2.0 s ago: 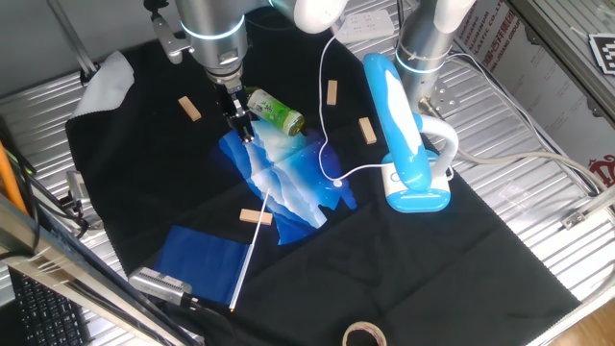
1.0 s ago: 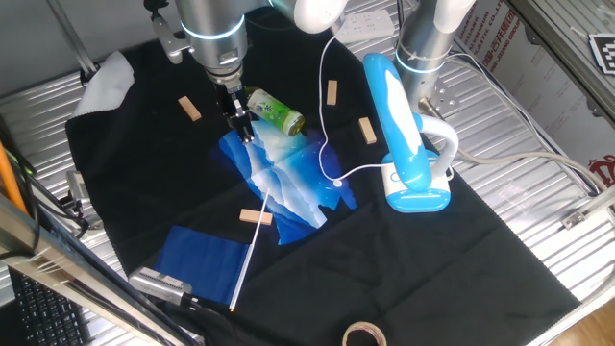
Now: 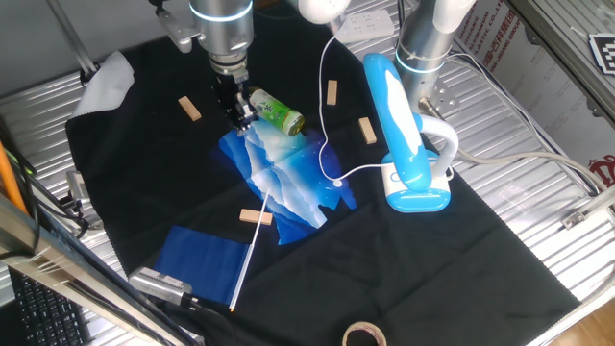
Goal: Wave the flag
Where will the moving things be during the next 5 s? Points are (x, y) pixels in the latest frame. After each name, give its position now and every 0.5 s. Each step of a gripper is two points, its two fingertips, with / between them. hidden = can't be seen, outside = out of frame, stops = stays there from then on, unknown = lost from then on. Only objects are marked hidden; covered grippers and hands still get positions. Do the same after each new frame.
gripper: (240, 134)/(234, 127) (239, 133)/(239, 133) (242, 146)/(242, 146) (242, 146)/(242, 146) (243, 146)/(243, 146) (243, 146)/(243, 146) (243, 145)/(243, 145) (243, 145)/(243, 145) (243, 146)/(243, 146) (243, 158)/(243, 158) (250, 170)/(250, 170)

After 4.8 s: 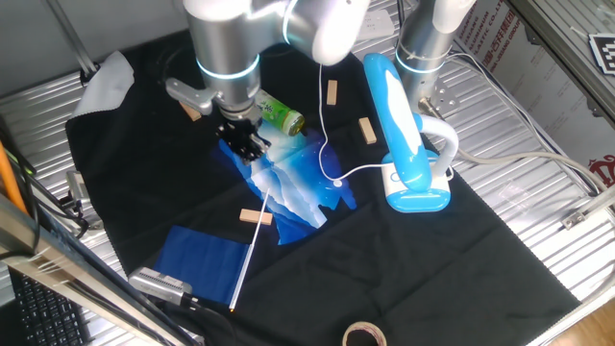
gripper: (247, 165)/(247, 165) (254, 175)/(254, 175) (259, 186)/(259, 186) (263, 191)/(263, 191) (267, 196)/(267, 196) (267, 198)/(267, 198) (267, 198)/(266, 198) (270, 201)/(263, 198) stops

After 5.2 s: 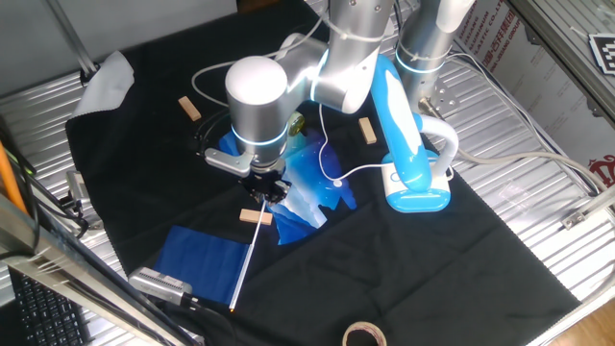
blue flag with white pole: (206, 261) (206, 261) (206, 261) (198, 259) (197, 255) (196, 253) (198, 251) (200, 250) (201, 247) (201, 244) (203, 241)
gripper: (269, 205)/(262, 202) (269, 206)/(261, 203) (268, 207)/(261, 205) (268, 207)/(262, 205) (266, 207)/(265, 207) (266, 207)/(265, 206) (267, 205)/(266, 205) (270, 201)/(269, 200) (270, 196)/(269, 195) (265, 188)/(264, 188) (265, 180)/(264, 180)

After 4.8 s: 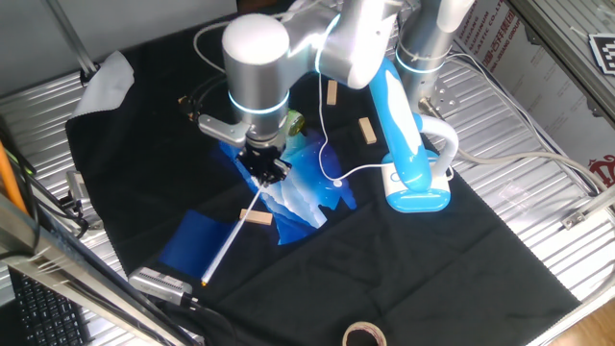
blue flag with white pole: (202, 242) (206, 239) (212, 236) (218, 232) (225, 230) (229, 234) (229, 235) (228, 233) (228, 233) (225, 232) (218, 216)
gripper: (265, 183)/(264, 183) (265, 178)/(264, 178) (268, 173)/(266, 173) (269, 169)/(268, 169) (272, 165)/(271, 164) (275, 162)/(273, 161) (276, 160)/(274, 160) (276, 160)/(275, 159) (276, 158)/(275, 157) (271, 156)/(270, 156) (259, 139)/(257, 138)

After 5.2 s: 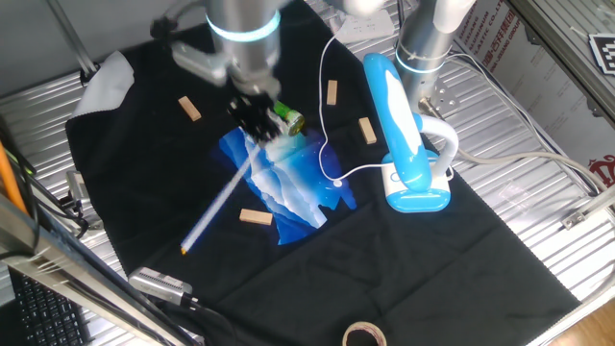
blue flag with white pole: (215, 207) (228, 252) (231, 265) (228, 262) (229, 262) (228, 262) (227, 262) (227, 263) stops
gripper: (266, 151)/(264, 151) (283, 187)/(282, 187) (285, 187)/(284, 187) (285, 188)/(284, 188) (285, 189)/(284, 188) (285, 189)/(284, 188) (284, 189)/(283, 188) (283, 190)/(281, 190) (283, 193)/(282, 192) (284, 198)/(283, 198) (284, 204)/(283, 203)

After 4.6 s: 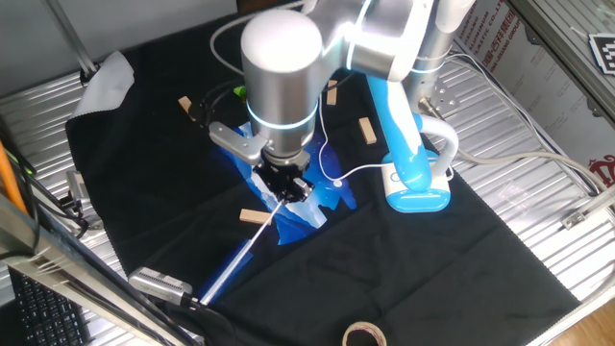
blue flag with white pole: (229, 266) (227, 268) (226, 269) (223, 268) (220, 268) stops
gripper: (284, 200)/(283, 200) (283, 204)/(282, 203) (279, 202)/(278, 201) (271, 202)/(270, 201) (266, 204)/(265, 204) (264, 205)/(263, 204) (263, 208)/(262, 208) (260, 210)/(259, 210) stops

